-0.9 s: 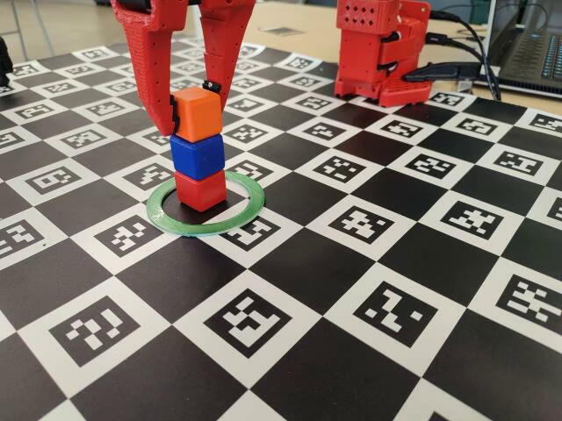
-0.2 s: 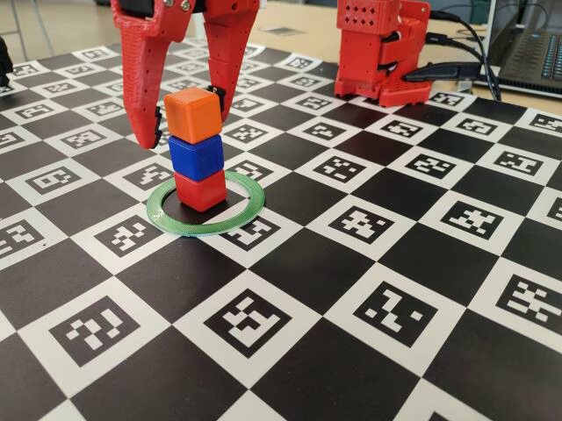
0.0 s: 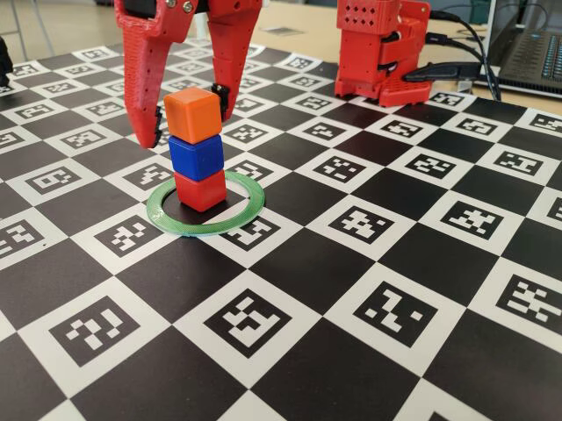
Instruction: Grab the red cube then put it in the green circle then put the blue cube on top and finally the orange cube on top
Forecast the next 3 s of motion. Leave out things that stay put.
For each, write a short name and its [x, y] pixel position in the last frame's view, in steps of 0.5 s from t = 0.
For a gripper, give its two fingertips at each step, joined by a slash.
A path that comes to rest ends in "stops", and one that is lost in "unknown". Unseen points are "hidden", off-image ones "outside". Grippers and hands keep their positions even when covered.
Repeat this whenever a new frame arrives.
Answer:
red robot gripper: [150, 147]/[225, 120] outside [182, 18]/[189, 27] [253, 75]/[259, 80] [308, 121]/[314, 121] stops

